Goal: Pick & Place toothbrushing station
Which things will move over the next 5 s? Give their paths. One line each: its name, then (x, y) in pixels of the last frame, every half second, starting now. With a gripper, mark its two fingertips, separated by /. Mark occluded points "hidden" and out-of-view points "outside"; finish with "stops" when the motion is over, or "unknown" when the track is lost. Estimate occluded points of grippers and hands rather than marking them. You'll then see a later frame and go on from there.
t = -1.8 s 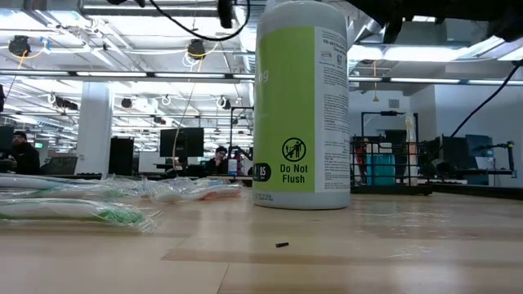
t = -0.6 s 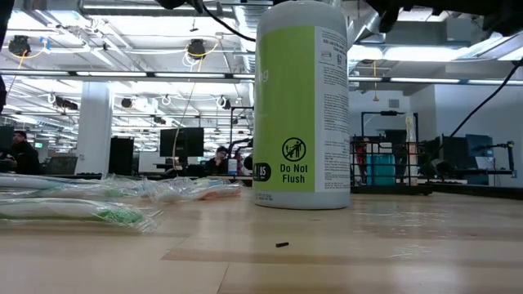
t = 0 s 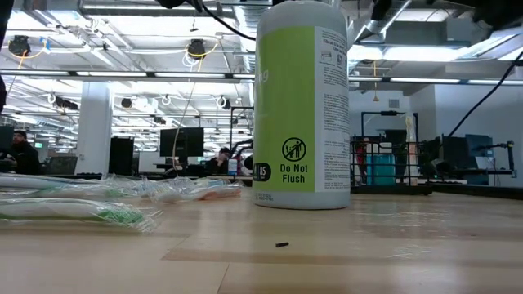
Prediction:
wrapped green toothbrush: hidden hidden hidden (352, 24) (373, 52) (394, 80) (401, 89) (409, 98) (410, 104) (413, 131) (411, 141)
robot's right gripper: outside outside outside outside (360, 27)/(360, 27) (378, 66)/(379, 66) (393, 79)/(393, 79) (398, 87)/(398, 87) (397, 88)/(397, 88) (402, 114)/(402, 114) (402, 122)/(404, 123)

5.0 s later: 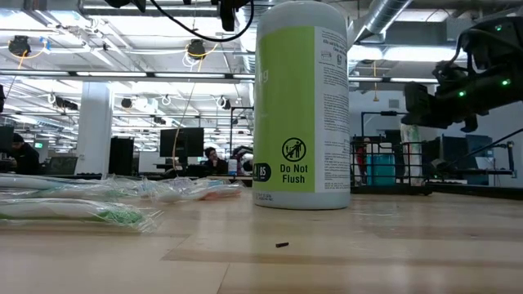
robot's left gripper: outside outside outside outside (232, 20)/(233, 16) (226, 36)/(227, 34) (195, 98)/(197, 98) (180, 141)/(183, 141) (171, 170)/(175, 171) (164, 180)/(168, 181) (151, 191)/(154, 192)
robot's right gripper: (402, 122)/(404, 123) (399, 121)/(404, 122) (397, 112)/(402, 113) (395, 101)/(399, 102) (398, 109)/(407, 111) (398, 94)/(409, 99) (394, 65)/(400, 71) (395, 47)/(398, 55) (392, 42)/(393, 50) (384, 37)/(385, 45) (383, 35)/(384, 43)

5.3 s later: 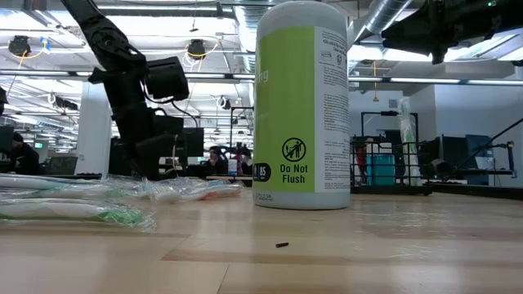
wrapped orange toothbrush: (162, 184) (179, 143) (201, 95) (227, 45) (246, 27) hidden hidden hidden hidden hidden hidden
robot's left gripper: (155, 187)/(155, 188) (171, 159)/(172, 159) (203, 95)/(203, 95) (229, 38)/(229, 38) (248, 28)/(248, 27) (267, 17)/(267, 16) (270, 7)/(271, 6) stops
robot's right gripper: (383, 35)/(384, 43) (383, 36)/(384, 45) (375, 36)/(377, 44) (370, 14)/(370, 25) (352, 5)/(352, 17) (316, 4)/(317, 15) outside/(283, 3) outside outside outside outside

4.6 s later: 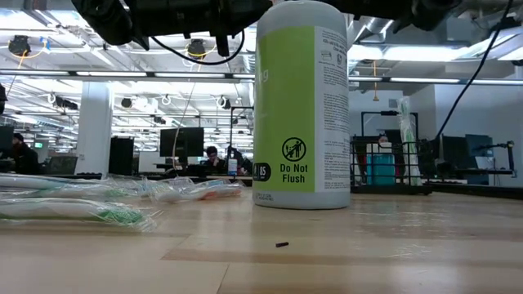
wrapped orange toothbrush: hidden hidden hidden hidden hidden hidden hidden hidden (363, 114) (357, 133) (356, 140)
robot's left gripper: (270, 7)/(270, 6) (271, 11)/(271, 10) (271, 13)/(271, 10) (269, 18)/(270, 11) (264, 40)/(265, 34) (262, 49)/(264, 44) (262, 49)/(264, 44) (262, 51)/(264, 47) stops
robot's right gripper: outside outside outside outside (286, 18)/(286, 18) (321, 48)/(321, 48) (335, 74)/(335, 74) (342, 92)/(342, 92) (348, 101)/(349, 101) (340, 119)/(341, 119) (339, 124)/(341, 125)

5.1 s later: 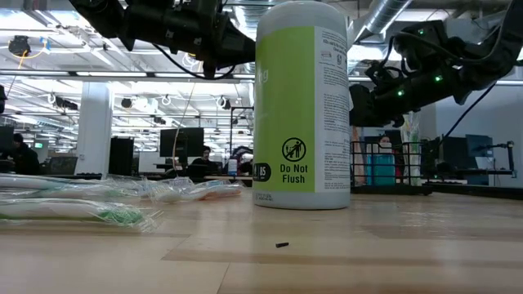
wrapped orange toothbrush: (356, 140) (357, 149) stops
wrapped gray toothbrush: (147, 186) (147, 186) (147, 186) (147, 186) (147, 186) (147, 186) (147, 186) (147, 186) (152, 173) (180, 114) (206, 73)
robot's left gripper: (261, 56)/(263, 51) (259, 64)/(261, 59) (246, 86)/(248, 82) (206, 111)/(207, 107) (178, 148)/(178, 146) (166, 173)/(166, 174) (156, 184)/(156, 185) (150, 192)/(150, 192) (161, 176)/(161, 176) (199, 103)/(199, 103) (225, 26)/(225, 26)
robot's right gripper: (339, 124)/(342, 125) (338, 115)/(346, 118) (340, 86)/(346, 90) (348, 72)/(353, 76) (349, 61)/(353, 66) (349, 48)/(352, 53) (349, 48)/(351, 53) (348, 51)/(350, 56) (346, 57)/(348, 62) (345, 54)/(348, 60) (343, 33)/(345, 40)

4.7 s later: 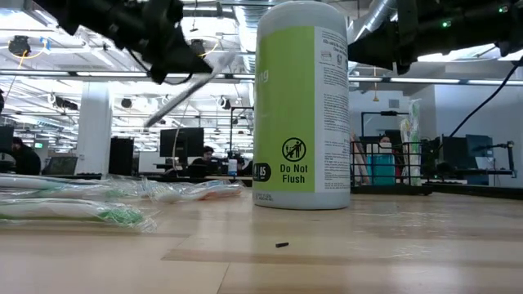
wrapped gray toothbrush: (190, 90) (216, 62) (241, 33) hidden hidden hidden hidden hidden hidden hidden hidden
robot's left gripper: (213, 70)/(213, 70) (226, 11)/(226, 11) (244, 3)/(244, 3) outside outside outside outside outside outside outside outside
robot's right gripper: (345, 51)/(348, 57) (338, 25)/(340, 33) (321, 15)/(324, 23) (316, 1)/(318, 11) outside/(317, 3) outside outside outside outside outside outside

